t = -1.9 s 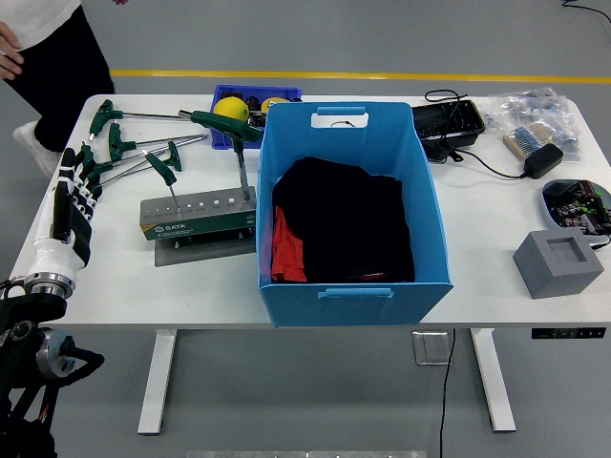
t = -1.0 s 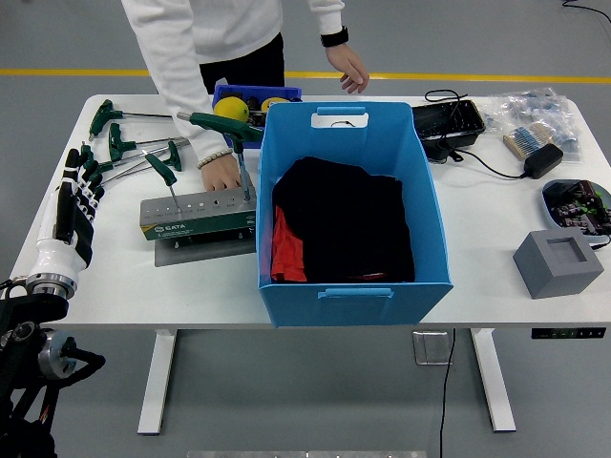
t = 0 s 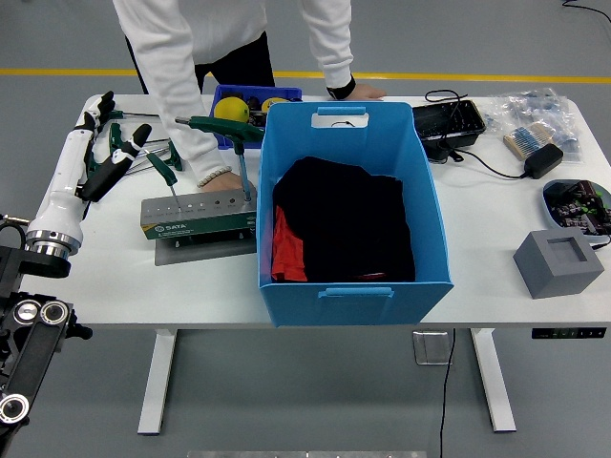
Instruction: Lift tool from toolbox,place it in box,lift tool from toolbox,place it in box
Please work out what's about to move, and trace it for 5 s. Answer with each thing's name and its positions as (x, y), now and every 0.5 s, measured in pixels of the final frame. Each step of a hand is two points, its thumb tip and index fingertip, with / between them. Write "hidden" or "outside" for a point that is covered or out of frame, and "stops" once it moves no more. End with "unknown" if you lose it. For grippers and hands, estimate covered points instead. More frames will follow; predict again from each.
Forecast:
white and black robot hand: (148, 126)/(112, 93) (237, 149)/(213, 67) (270, 156)/(268, 64) (269, 169)/(271, 97) (261, 170)/(258, 109) (255, 167)/(247, 114) (252, 168)/(239, 115) (247, 167)/(233, 116) (251, 167)/(233, 117) (255, 169)/(235, 118) (260, 159)/(235, 113)

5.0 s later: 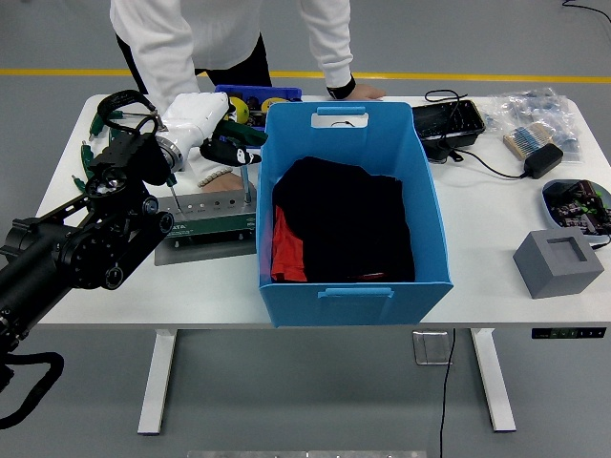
large green T-handle hex key: (237, 152) (236, 148) (236, 138) (238, 126) (244, 110) (262, 88) (298, 86) (345, 136) (357, 186) (352, 216) (345, 218)
white and black robot hand: (260, 159)/(235, 113) (264, 150)/(234, 105) (256, 134)/(234, 92) (254, 117)/(236, 76) (258, 100)/(244, 55) (273, 84)/(266, 32) (307, 85)/(305, 27) (351, 141)/(358, 83) (364, 191)/(380, 139) (357, 219)/(374, 175) (348, 220)/(364, 178)
human hand on the left: (248, 188)/(239, 204) (248, 188)/(239, 204) (249, 188)/(239, 204) (251, 188)/(239, 204) (252, 188)/(239, 204) (252, 188)/(238, 200) (235, 189)/(220, 194) (223, 191)/(211, 197) (218, 191)/(206, 199) (215, 191)/(204, 199) outside
human hand on the right: (351, 103)/(386, 94) (351, 103)/(386, 94) (351, 103)/(386, 94) (351, 103)/(386, 94) (351, 103)/(386, 94) (351, 103)/(386, 94) (352, 102)/(385, 95) (358, 98)/(382, 95) (327, 108)/(347, 113) (316, 109)/(333, 124) (315, 108)/(332, 125)

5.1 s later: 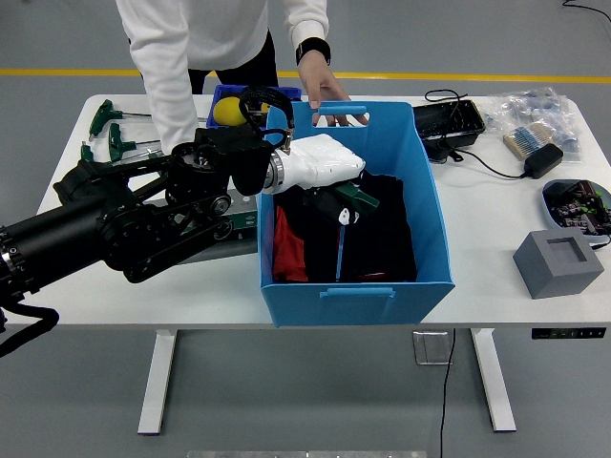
large green T-handle hex key: (344, 217) (355, 215) (371, 207) (379, 206) stops
white and black robot hand: (346, 219)/(362, 177) (362, 219)/(379, 178) (376, 188)/(390, 147) (378, 158)/(383, 107) (330, 134)/(325, 82) (250, 93)/(226, 48) (167, 106)/(148, 91) (119, 138)/(119, 146) (108, 161)/(125, 178) (125, 175)/(149, 191) (140, 167)/(166, 183)
human hand on the right: (315, 108)/(332, 125) (365, 86)/(387, 84) (357, 103)/(388, 98) stops

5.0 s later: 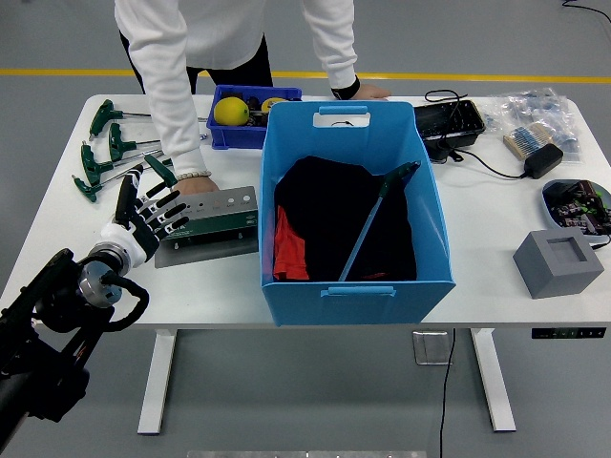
small green T-handle hex key: (165, 177) (165, 177) (168, 174) (169, 170) (169, 155) (173, 125) (182, 112) (251, 130) (299, 167) (323, 186) (331, 207)
white and black robot hand: (140, 167)/(166, 183) (147, 158)/(169, 179) (144, 139)/(176, 164) (159, 129)/(179, 155) (179, 125)/(178, 145) (192, 116)/(179, 121) (204, 107)/(191, 106) (277, 130)/(266, 125) (318, 174)/(305, 160) (327, 197)/(325, 172) (329, 220)/(338, 177)
human hand on the left: (220, 190)/(210, 200) (220, 190)/(210, 200) (219, 189)/(208, 198) (216, 189)/(201, 196) (210, 185)/(196, 191) (190, 142)/(163, 156) (116, 39)/(102, 45) outside outside outside outside
human hand on the right: (355, 103)/(390, 94) (355, 103)/(390, 94) (355, 103)/(390, 94) (355, 103)/(390, 94) (355, 103)/(390, 94) (355, 103)/(390, 94) (349, 88)/(367, 87) (176, 50)/(189, 60) (60, 47)/(73, 60) outside outside

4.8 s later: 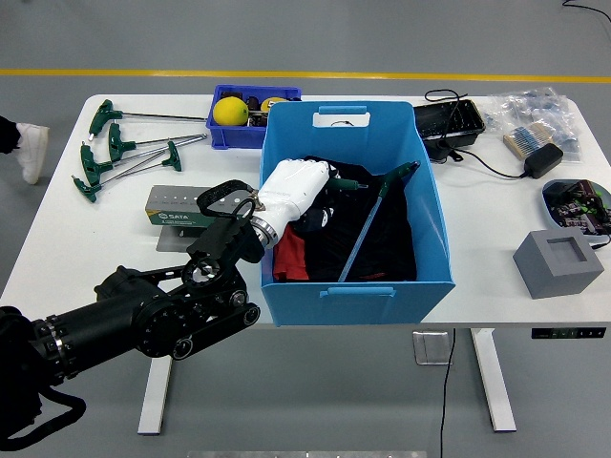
small green T-handle hex key: (331, 188) (330, 237) (324, 266) stops
white and black robot hand: (329, 207)/(336, 173) (327, 238)/(340, 184) (339, 260)/(349, 190) (340, 180)/(324, 119) (274, 105)/(253, 73) (170, 108)/(156, 99) (130, 141)/(121, 141) (128, 148)/(129, 151) (130, 142)/(131, 144) (128, 145)/(123, 146) (129, 153)/(124, 152)

